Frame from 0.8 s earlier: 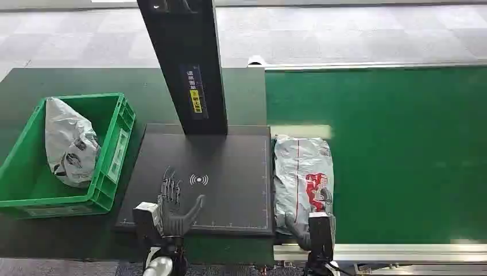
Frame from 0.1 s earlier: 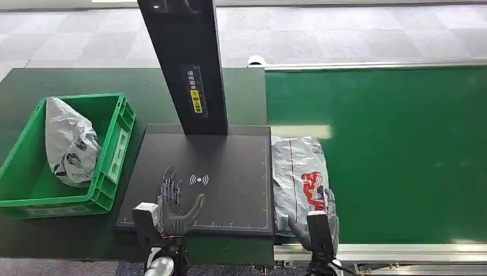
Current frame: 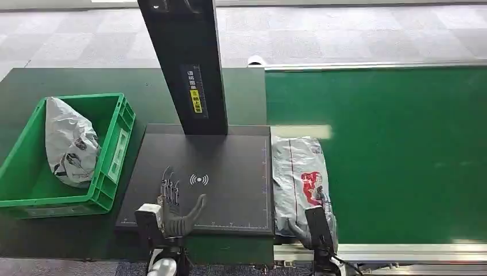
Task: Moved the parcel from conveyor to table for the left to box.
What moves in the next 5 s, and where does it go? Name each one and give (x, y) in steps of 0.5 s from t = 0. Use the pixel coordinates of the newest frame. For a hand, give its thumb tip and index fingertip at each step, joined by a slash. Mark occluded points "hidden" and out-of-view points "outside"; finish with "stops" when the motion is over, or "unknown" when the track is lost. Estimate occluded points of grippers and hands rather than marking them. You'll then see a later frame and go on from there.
crumpled grey mailer bag with red print: (300, 186) (299, 184) (300, 183) (304, 181) (333, 182) (337, 181) (303, 176) (269, 171) (244, 169) (234, 170) (241, 177)
left robot hand: (204, 195)/(170, 166) (209, 196)/(176, 165) (214, 197)/(181, 165) (216, 201)/(183, 168) (210, 202)/(176, 169) (205, 202)/(169, 170) (200, 199)/(164, 168) (196, 196)/(158, 167) (198, 191)/(159, 163) (203, 188)/(165, 160) (210, 192)/(175, 161)
right robot hand: (290, 220)/(319, 187) (295, 211)/(315, 180) (302, 203)/(313, 175) (312, 200)/(320, 177) (329, 195)/(341, 173) (326, 189)/(343, 168) (295, 180)/(314, 161) (264, 171)/(285, 154) (236, 170)/(256, 152) (221, 175)/(241, 151) (260, 179)/(281, 138)

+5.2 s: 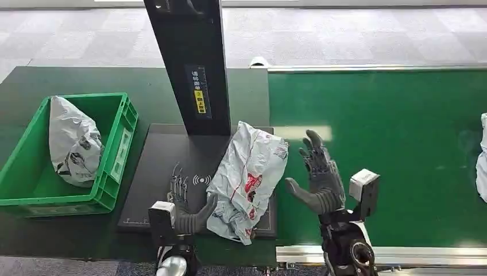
crumpled grey mailer bag with red print: (247, 181) (247, 181) (247, 181) (250, 181) (245, 178) (239, 175) (219, 164) (136, 116) (72, 84) (81, 105) (85, 106)
white mailer bag with red logo: (483, 162) (480, 162) (478, 162) (475, 163) (472, 165) (469, 166) (467, 167) (464, 167) (461, 168) (457, 168) (455, 169)
left robot hand: (214, 195)/(180, 162) (193, 191)/(157, 157) (208, 195)/(184, 147) (240, 194)/(250, 152) (238, 192)/(245, 157) (235, 190)/(239, 162) (212, 180)/(217, 158) (106, 137)/(124, 119) (22, 103)/(46, 92) (32, 100)/(41, 111) (62, 92)/(61, 108)
right robot hand: (288, 180)/(308, 131) (276, 214)/(313, 182) (269, 217)/(307, 183) (266, 207)/(308, 170) (265, 207)/(309, 171) (264, 208)/(310, 172) (264, 209)/(312, 173) (271, 212)/(318, 179) (275, 215)/(322, 184) (273, 215)/(320, 186) (268, 215)/(313, 184)

